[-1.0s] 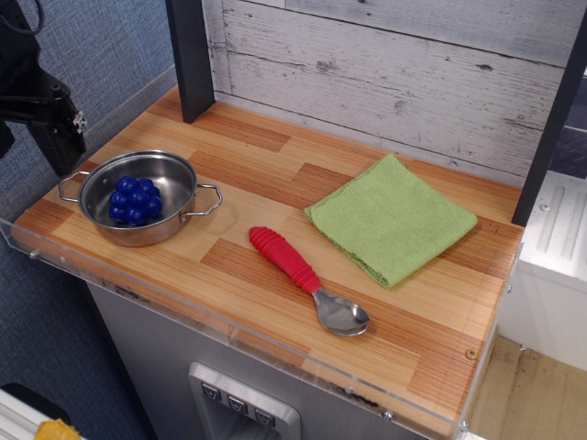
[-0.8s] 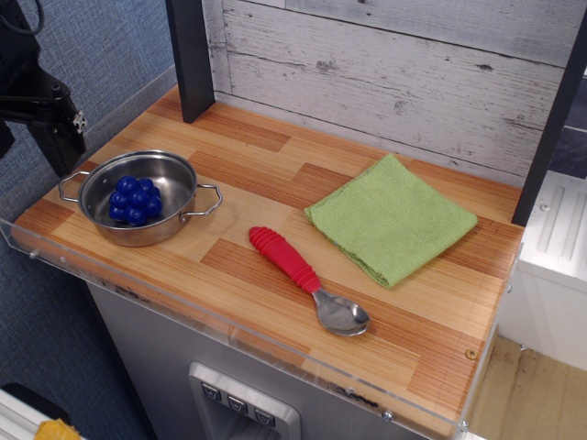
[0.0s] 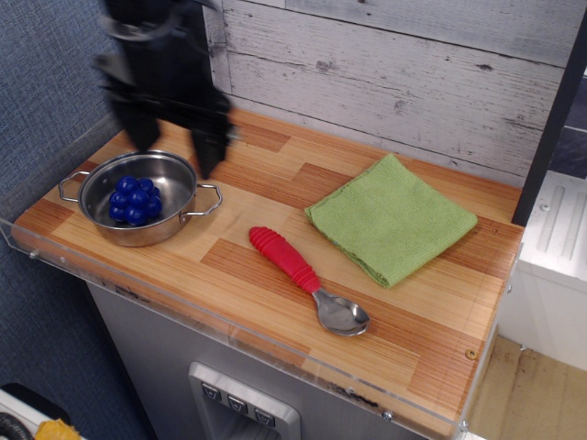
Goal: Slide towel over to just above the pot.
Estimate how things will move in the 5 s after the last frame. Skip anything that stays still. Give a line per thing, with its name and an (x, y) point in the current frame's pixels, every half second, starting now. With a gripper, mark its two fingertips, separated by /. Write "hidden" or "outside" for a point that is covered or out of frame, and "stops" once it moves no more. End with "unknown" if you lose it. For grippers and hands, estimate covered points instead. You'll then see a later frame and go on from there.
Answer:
green folded towel: (391, 218) (391, 218) (391, 218) (384, 216) (378, 214) (348, 195) (323, 181) (300, 169) (282, 163) (274, 163) (267, 164)
black robot gripper: (143, 151)/(206, 177) (274, 176)/(329, 210) (339, 199)/(390, 234) (336, 205)/(390, 234) (333, 211)/(390, 234) (306, 193)/(360, 214) (284, 180)/(337, 199) (262, 169)/(315, 185) (244, 163)/(296, 178) (235, 164)/(288, 178) (222, 145)/(278, 160)

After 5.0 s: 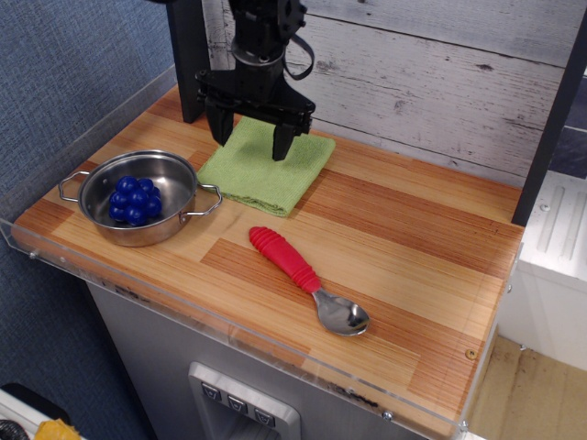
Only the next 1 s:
black robot gripper: (222, 145)/(278, 160) (230, 124)/(291, 141) (279, 128)/(351, 150)

